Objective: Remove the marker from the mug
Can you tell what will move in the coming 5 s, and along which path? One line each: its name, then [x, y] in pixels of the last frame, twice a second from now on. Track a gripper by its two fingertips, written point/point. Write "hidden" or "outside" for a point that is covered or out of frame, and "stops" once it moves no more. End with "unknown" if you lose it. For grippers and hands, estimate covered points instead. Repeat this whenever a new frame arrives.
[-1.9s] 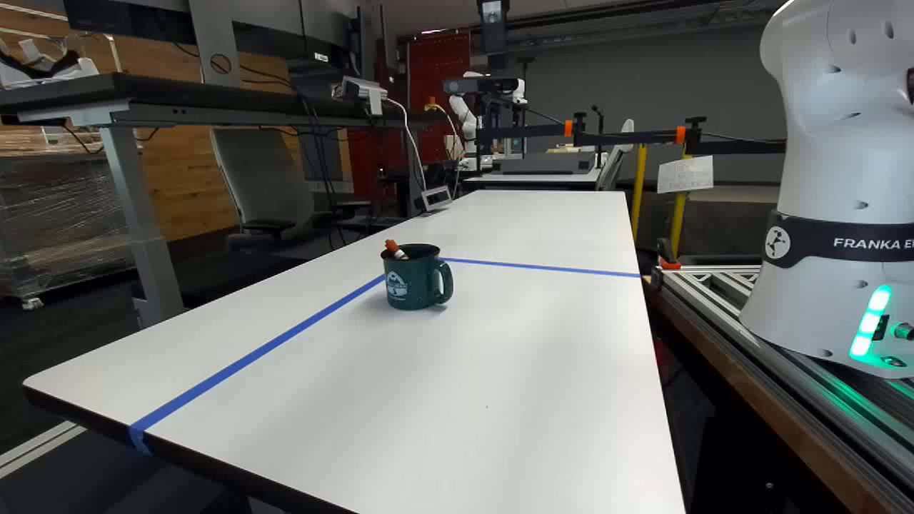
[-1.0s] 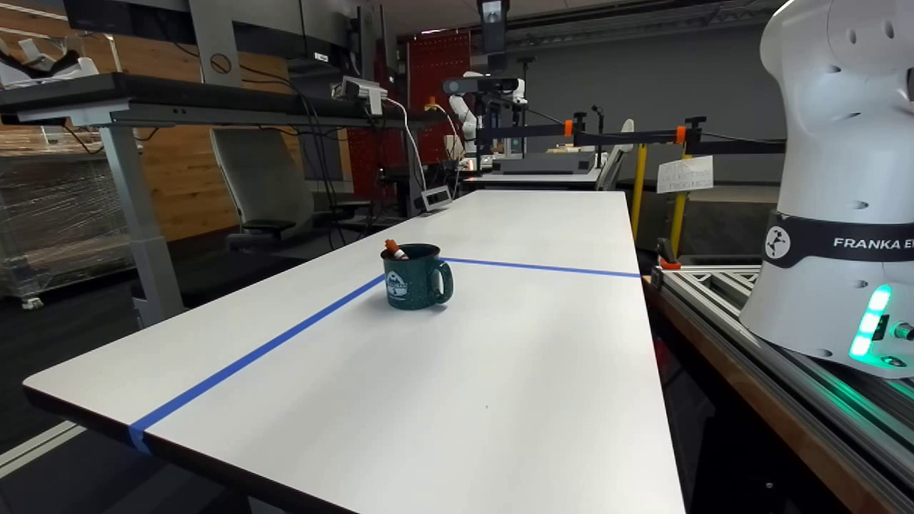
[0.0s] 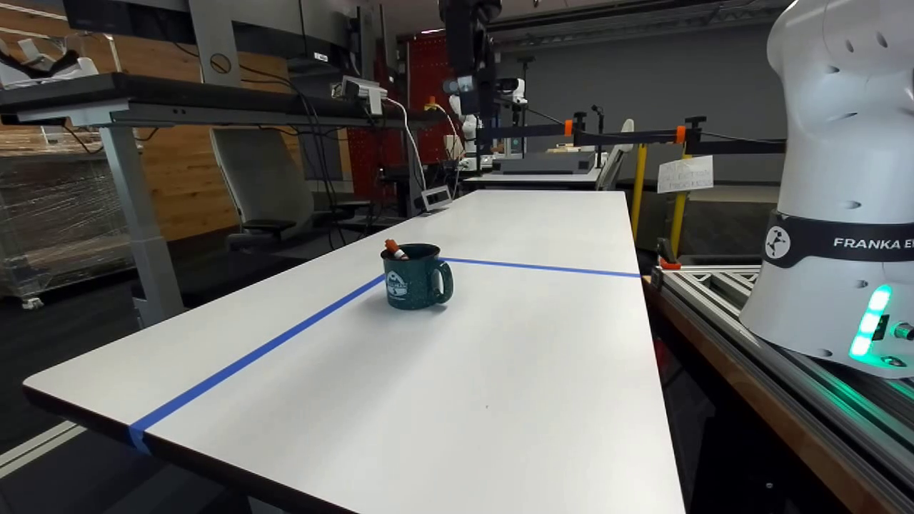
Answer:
gripper: [487, 119]/[473, 116] [474, 161]/[457, 173] [465, 172]/[444, 191] [444, 182]/[424, 199] [421, 197]/[407, 215] [411, 227]/[405, 236] [415, 233]/[408, 241] [422, 235]/[417, 240] [418, 237]/[414, 242] [408, 238]/[403, 244] [401, 242]/[396, 248]

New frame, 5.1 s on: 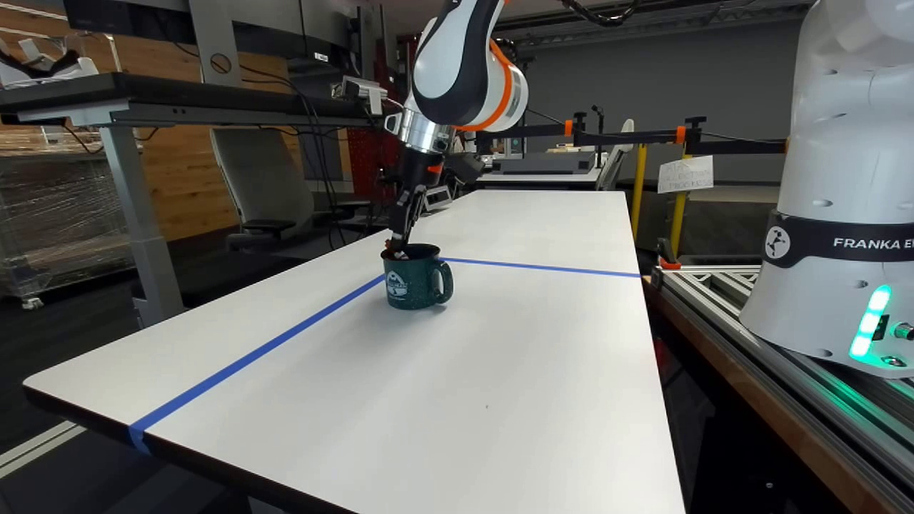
orange-capped marker: [408, 267] [408, 267] [411, 262] [417, 248] [437, 230] [464, 223] [488, 232] [506, 245] [510, 262] [501, 270] [496, 274]
dark green mug: [417, 277] [417, 277] [419, 277] [425, 277] [444, 274] [453, 271] [453, 271] [453, 271] [453, 271] [449, 272] [442, 274]
gripper: [401, 244]/[397, 250] [404, 252]/[399, 259] [404, 259]/[401, 262] [404, 254]/[401, 258] [430, 222]/[427, 225] [463, 219]/[459, 222] [488, 223]/[483, 226] [510, 237]/[505, 240] [508, 257]/[504, 260] [496, 263]/[491, 266] [492, 254]/[478, 266]

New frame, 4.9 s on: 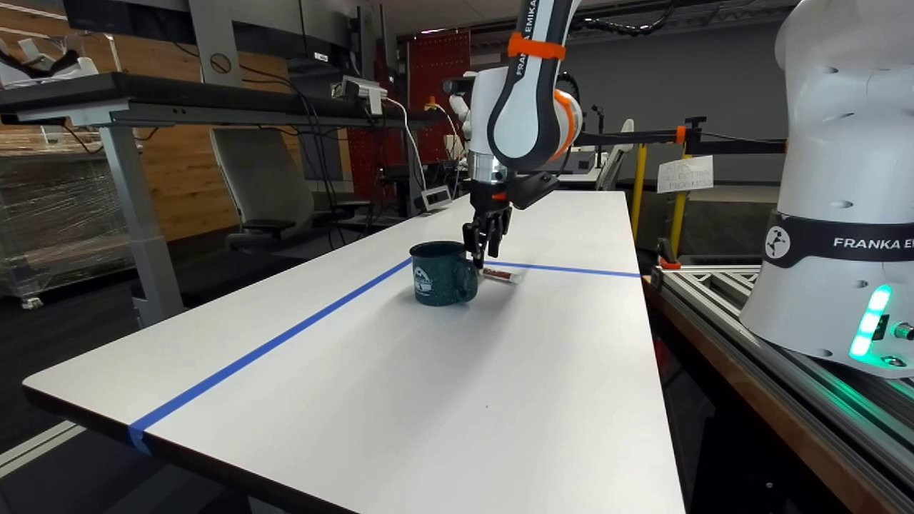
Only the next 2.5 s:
gripper: [492, 256]/[479, 266] [496, 239]/[474, 256] [480, 207]/[462, 224] [433, 191]/[411, 207] [423, 200]/[388, 207] [425, 200]/[389, 207]

